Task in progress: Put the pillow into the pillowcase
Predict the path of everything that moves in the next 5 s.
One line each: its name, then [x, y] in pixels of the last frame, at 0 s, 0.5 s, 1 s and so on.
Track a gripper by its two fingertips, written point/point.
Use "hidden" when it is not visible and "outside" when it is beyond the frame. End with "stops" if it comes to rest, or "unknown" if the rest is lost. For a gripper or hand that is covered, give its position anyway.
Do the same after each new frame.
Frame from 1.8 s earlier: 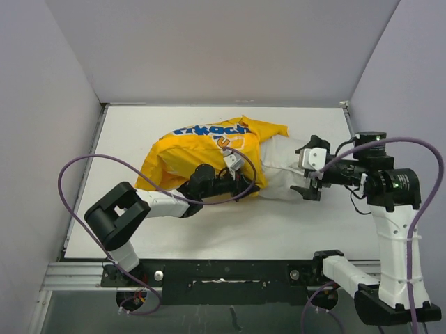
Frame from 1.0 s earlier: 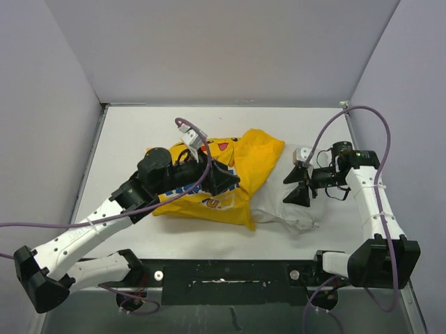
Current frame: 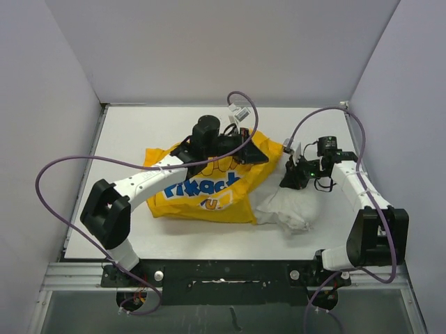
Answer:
white pillow: [255, 191] [253, 188] [252, 186] [251, 185] [250, 186] [244, 179] [239, 175] [236, 168] [231, 175] [228, 185] [235, 186]
yellow Pikachu pillowcase: [213, 180] [213, 181] [214, 182] [213, 182] [212, 183] [215, 188] [202, 196] [191, 189] [191, 179] [192, 170] [194, 163]
robot's left gripper: [268, 158]/[268, 159] [260, 186]/[261, 187] [238, 167]/[248, 184] [251, 146]/[271, 157] [262, 160]/[263, 161] [309, 129]/[309, 130] [265, 178]/[266, 180] [233, 158]/[244, 168] [198, 173]/[209, 173] [214, 142]/[224, 145] [226, 128]/[244, 142]
robot's right gripper: [280, 185]/[280, 183] [273, 172]/[274, 168] [299, 172]/[306, 158] [299, 166]/[310, 159] [286, 177]/[292, 172] [288, 143]/[289, 142] [279, 167]/[283, 159] [281, 150]/[292, 128] [266, 151]/[269, 148] [276, 197]/[278, 184] [277, 169]/[285, 153]

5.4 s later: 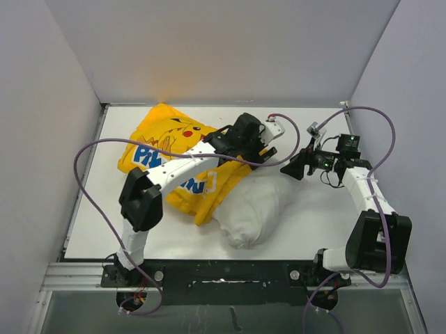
white pillow: [234, 186] [231, 185] [232, 182] [232, 174] [225, 193] [228, 190] [253, 158] [243, 167] [234, 170] [235, 172] [256, 167]
yellow Pikachu pillowcase: [188, 160] [189, 161] [196, 168] [211, 183] [202, 211] [204, 205] [218, 164] [211, 154] [201, 156] [201, 159] [214, 151]
robot's left gripper: [250, 142]/[262, 160] [252, 154]/[253, 155] [268, 140]/[269, 141] [284, 140]/[285, 140] [272, 161]/[273, 162] [272, 159]/[272, 160] [297, 104]/[297, 105] [275, 171]/[276, 172] [237, 186]/[246, 196] [185, 164]/[205, 157] [214, 140]/[215, 140]
robot's right gripper: [280, 169]/[289, 160] [270, 177]/[278, 169] [267, 159]/[268, 158] [269, 150]/[271, 148] [302, 158]/[313, 135] [266, 154]/[267, 152] [286, 143]/[287, 141] [278, 167]/[278, 165] [263, 181]/[263, 179] [258, 197]/[258, 194] [255, 179]/[254, 177]

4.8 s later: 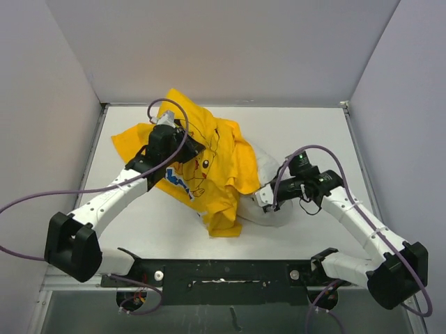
white pillow: [237, 174] [294, 152] [300, 186] [269, 155] [243, 162] [227, 162] [219, 160] [219, 160] [247, 184] [261, 196] [263, 198]
yellow Pikachu pillowcase: [199, 160] [245, 132] [268, 160] [264, 116] [245, 104] [229, 105] [220, 108] [220, 108] [257, 128] [297, 148] [307, 153]
robot's left gripper: [202, 149]/[205, 147] [254, 118]/[255, 118] [296, 137]/[298, 137] [204, 162]/[210, 156] [182, 159]/[193, 164] [197, 175]/[206, 177] [189, 179]/[202, 181] [194, 177]/[202, 178] [231, 186]/[231, 187] [223, 183]/[233, 193] [205, 147]/[217, 158]
robot's right gripper: [252, 198]/[252, 196] [267, 136]/[267, 133] [262, 161]/[262, 158] [231, 172]/[231, 169] [216, 209]/[201, 190] [248, 162]/[250, 143] [225, 142]/[227, 128] [224, 139]/[224, 137] [239, 176]/[238, 174] [270, 195]/[270, 194] [275, 196]/[275, 194]

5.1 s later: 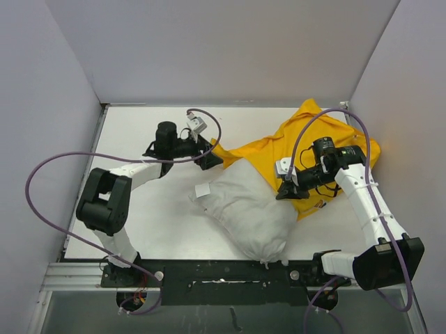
white pillow: [263, 198] [263, 198] [274, 202] [277, 205] [262, 191] [247, 176] stops
yellow Pikachu pillowcase: [307, 153] [308, 153] [281, 148] [279, 145] [243, 146] [207, 147] [201, 149] stops
robot's left gripper: [214, 147]/[223, 160] [240, 160]/[240, 161] [232, 186]/[233, 186] [236, 192]/[236, 193] [231, 189]/[232, 189] [226, 204]/[226, 204] [199, 181]/[213, 191] [242, 144]/[257, 154] [255, 132]/[263, 140] [253, 137]/[254, 138] [281, 151]/[282, 152]
robot's right gripper: [276, 198]/[275, 196] [277, 194]/[276, 192] [270, 160]/[272, 146] [263, 224]/[249, 198] [263, 164]/[262, 162] [254, 188]/[253, 171] [281, 168]/[291, 142] [285, 161]/[299, 153] [284, 161]/[296, 155] [278, 164]/[288, 157] [277, 156]/[278, 155]

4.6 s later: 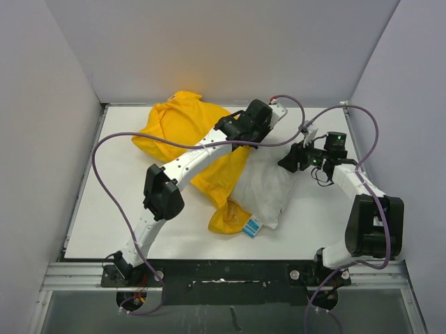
white pillow: [244, 173] [246, 176] [246, 180] [240, 175] [237, 168] [234, 160] [226, 178] [231, 180] [233, 180] stops
yellow Pikachu pillowcase: [201, 149] [204, 152] [206, 155] [201, 157] [199, 157] [198, 157] [182, 168] [185, 170] [185, 170] [185, 170] [190, 170]
robot's left gripper: [256, 139]/[257, 140] [291, 149]/[292, 150] [265, 163]/[271, 166] [208, 173]/[227, 185] [205, 223]/[210, 224] [253, 216]/[253, 216] [223, 235]/[231, 242] [216, 156]/[236, 168] [237, 135]/[249, 144] [234, 141]/[242, 148] [253, 145]/[254, 146]
robot's right gripper: [278, 163]/[285, 158] [277, 156]/[277, 155] [275, 166]/[280, 161] [272, 200]/[269, 169] [247, 213]/[243, 207] [239, 159]/[239, 158] [250, 208]/[242, 186] [275, 164]/[282, 145] [272, 168]/[277, 164] [271, 168]/[275, 164] [268, 165]/[269, 164]

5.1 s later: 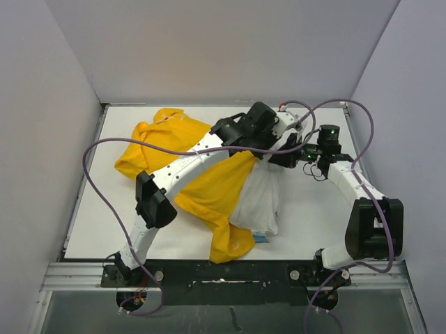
white pillow: [236, 181] [236, 182] [238, 191] [238, 197] [235, 204] [237, 204] [242, 202] [245, 202] [244, 187] [246, 174] [251, 173]
yellow Pikachu pillowcase: [192, 170] [194, 173] [190, 174] [190, 175] [200, 169] [210, 162] [219, 156] [224, 154] [240, 145] [266, 141] [282, 145]
robot's left gripper: [266, 151]/[267, 152] [257, 152]/[257, 152] [253, 165]/[254, 166] [250, 169]/[250, 170] [260, 149]/[260, 149] [268, 155]/[271, 160] [236, 173]/[249, 190] [270, 212]/[279, 225] [257, 196]/[259, 198] [229, 186]/[232, 188] [210, 189]/[225, 197]
robot's right gripper: [267, 159]/[267, 158] [269, 169]/[270, 168] [291, 166]/[296, 148] [283, 171]/[289, 158] [253, 200]/[252, 193] [284, 186]/[289, 159] [278, 178]/[289, 158] [273, 173]/[275, 171] [274, 175]/[274, 173] [271, 185]/[273, 174] [280, 193]/[286, 173]

